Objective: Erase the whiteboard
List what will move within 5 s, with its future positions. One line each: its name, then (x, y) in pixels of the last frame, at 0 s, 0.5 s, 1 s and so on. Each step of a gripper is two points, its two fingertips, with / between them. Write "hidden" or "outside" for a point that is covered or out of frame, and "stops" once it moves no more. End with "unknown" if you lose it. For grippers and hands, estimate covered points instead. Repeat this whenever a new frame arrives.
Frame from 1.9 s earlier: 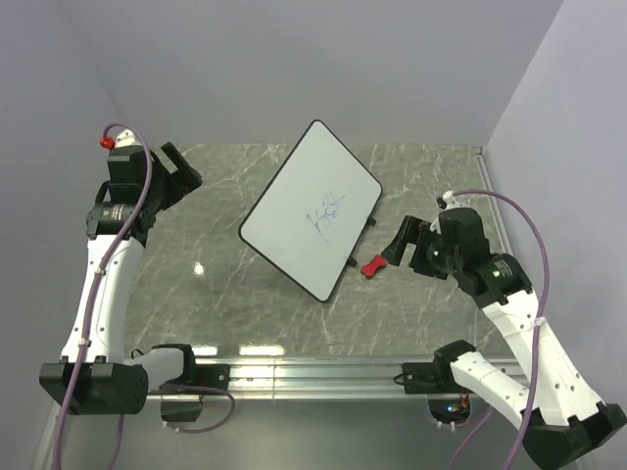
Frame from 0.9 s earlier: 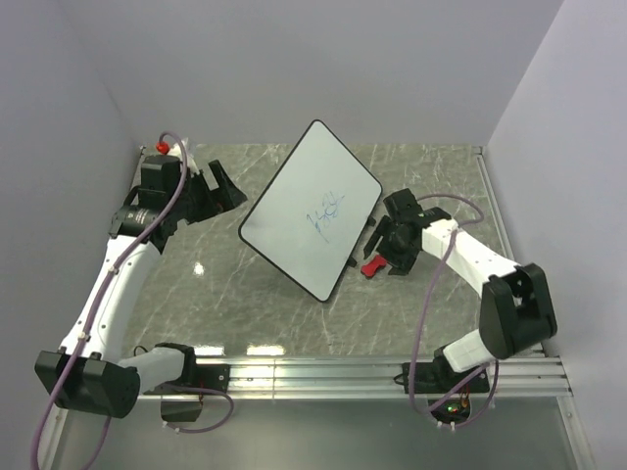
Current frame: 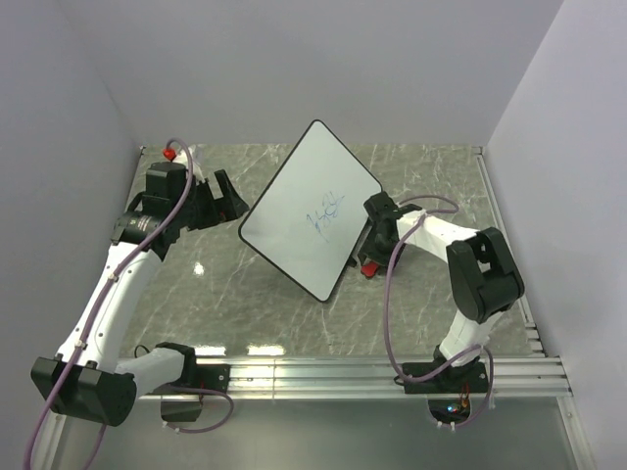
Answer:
red bone-shaped eraser: (373, 265) (371, 262) (372, 250) (343, 220) (336, 213) (308, 196) (317, 222) (325, 232) (329, 203) (325, 202) (303, 224)
robot's left gripper: (216, 215)/(247, 206) (211, 219)/(243, 209) (220, 193)/(249, 185) (253, 192)/(275, 186) (279, 190)/(279, 190) (279, 191)/(280, 191) (278, 192)/(278, 192) (277, 192)/(278, 191) (274, 192)/(275, 192) stops
robot's right gripper: (364, 264)/(380, 272) (371, 263)/(373, 264) (379, 248)/(381, 249) (338, 214)/(341, 216) (335, 214)/(339, 217) (301, 188)/(305, 191) (315, 220)/(319, 224) (324, 237)/(329, 240) (324, 197)/(328, 201) (325, 196)/(328, 201) (297, 225)/(302, 229)

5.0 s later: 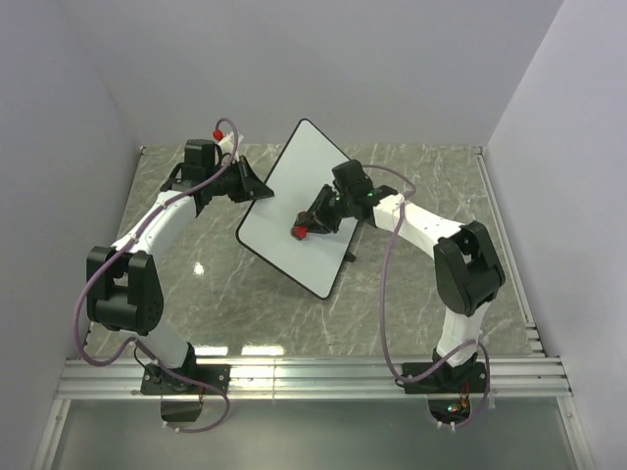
red bone-shaped eraser: (301, 226) (337, 180) (341, 182) (326, 220) (331, 200) (339, 203) (315, 233) (334, 176) (308, 187) (334, 199) (345, 201)
robot's right gripper: (297, 225)/(302, 229) (334, 180)/(337, 184) (337, 183)/(340, 187) (316, 241)/(320, 245) (335, 181)/(338, 186) (334, 206)/(337, 210) (313, 240)/(317, 243) (335, 174)/(339, 178) (287, 189)/(291, 193) (315, 200)/(319, 205) (348, 202)/(352, 206)

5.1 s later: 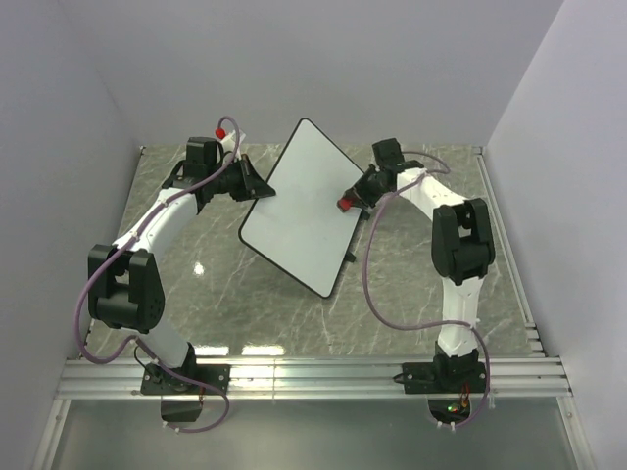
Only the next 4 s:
red bone-shaped eraser: (347, 200) (323, 235) (327, 230) (352, 230) (389, 240) (385, 252) (379, 274) (377, 279) (377, 279)
robot's left gripper: (274, 193)/(275, 193) (274, 193)/(274, 192) (275, 192)/(276, 192) (272, 197)/(279, 195) (267, 203)/(280, 200) (240, 181)/(259, 178) (228, 199)/(249, 194) (178, 218)/(214, 204) (173, 230)/(209, 215)
robot's right gripper: (343, 200)/(346, 204) (320, 236)/(324, 240) (325, 244)/(329, 248) (374, 194)/(380, 197) (385, 235)/(417, 247) (395, 254)/(426, 268) (397, 237)/(426, 252) (417, 221)/(448, 233) (413, 233)/(441, 244)

